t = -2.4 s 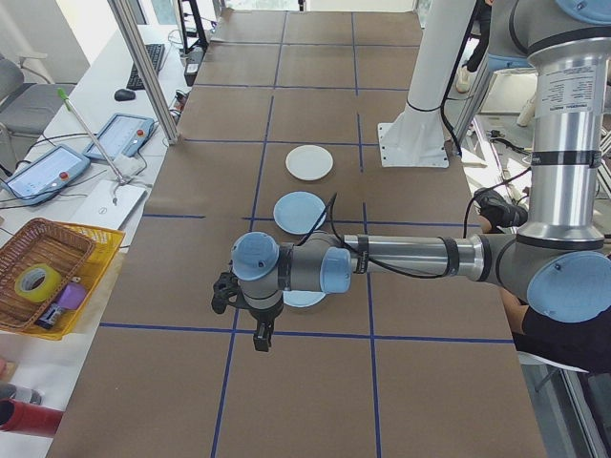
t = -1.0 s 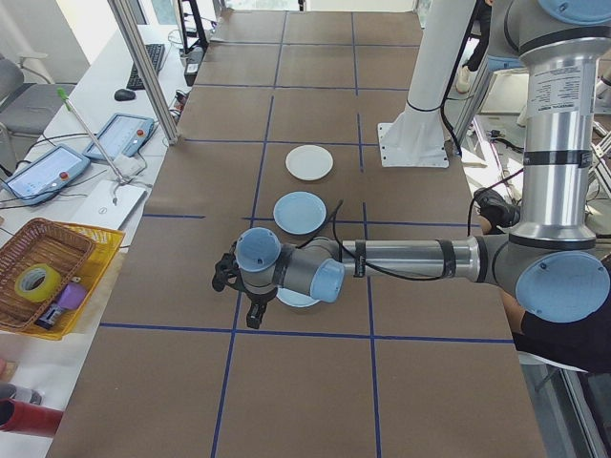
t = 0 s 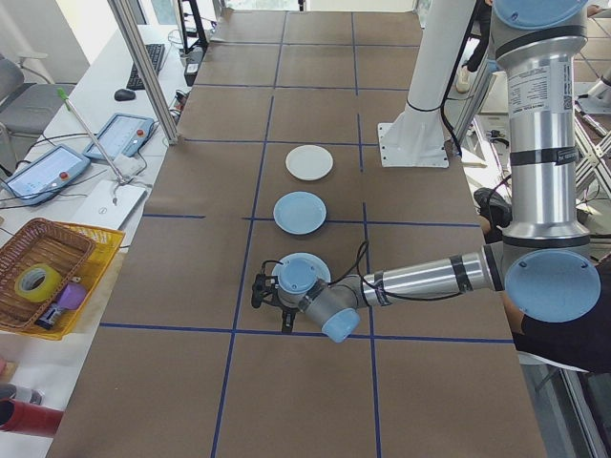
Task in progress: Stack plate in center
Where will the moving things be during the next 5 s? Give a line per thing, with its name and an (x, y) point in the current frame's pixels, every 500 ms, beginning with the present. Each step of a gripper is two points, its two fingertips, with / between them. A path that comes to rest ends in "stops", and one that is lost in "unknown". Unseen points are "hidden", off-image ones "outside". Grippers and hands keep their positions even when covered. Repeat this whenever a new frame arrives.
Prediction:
light blue plate: (303, 280) (303, 280) (303, 280) (303, 279) (303, 278) (303, 277) (310, 271) (301, 251) (292, 231) (284, 211) (291, 202)
gripper: (286, 332)/(288, 325) (289, 327)/(291, 320) (291, 322)/(293, 316) (291, 321)/(293, 315) (291, 320)/(292, 314) (292, 318)/(293, 313) (297, 313)/(299, 308) (290, 292)/(292, 287) (284, 271)/(286, 266) (278, 251)/(280, 246) (289, 238)/(291, 234)

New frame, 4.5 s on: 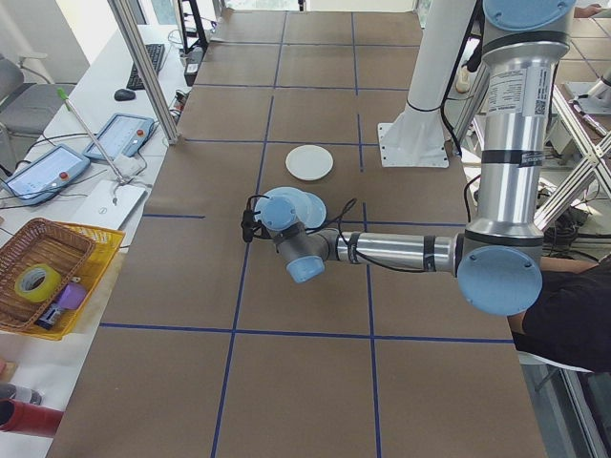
light blue plate: (284, 211) (291, 202) (297, 204) (301, 207) (300, 210) stops
gripper: (278, 251)/(280, 246) (289, 239)/(291, 234) (296, 240)/(298, 235) (301, 236)/(303, 231) (302, 215)/(304, 211) (302, 195)/(304, 190) (307, 189)/(309, 184) (313, 185)/(315, 180) (315, 182)/(317, 177) (313, 180)/(315, 176) (311, 177)/(313, 173)

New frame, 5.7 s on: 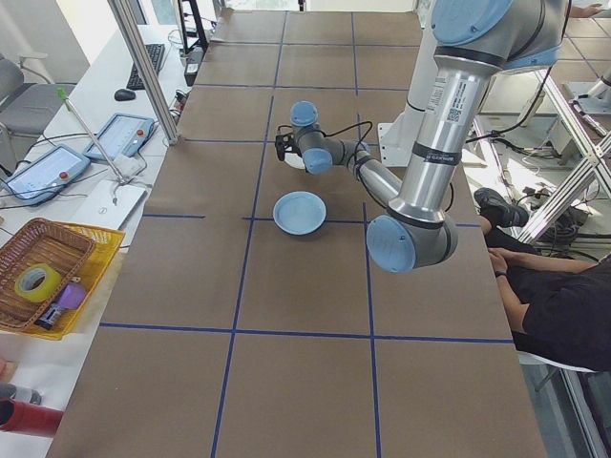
white plate: (305, 153) (302, 166) (299, 179) (297, 190) (298, 199) (298, 206) (299, 212) stops
gripper: (308, 172)/(310, 168) (303, 187)/(305, 183) (298, 203)/(300, 198) (294, 215)/(296, 211) (295, 221)/(297, 216) (293, 225)/(295, 220) (286, 231)/(289, 226) (267, 243)/(270, 237) (247, 254)/(251, 249) (249, 281)/(254, 276) (256, 311)/(260, 305)

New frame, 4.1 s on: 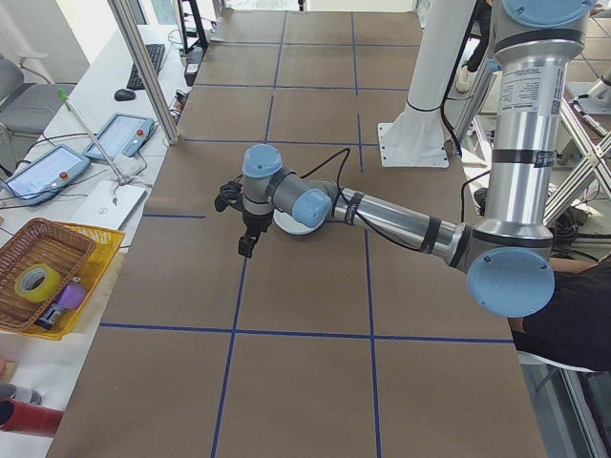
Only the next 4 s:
gripper: (243, 256)/(248, 251) (250, 286)/(255, 281) (257, 316)/(261, 310) (264, 345)/(267, 340) stops

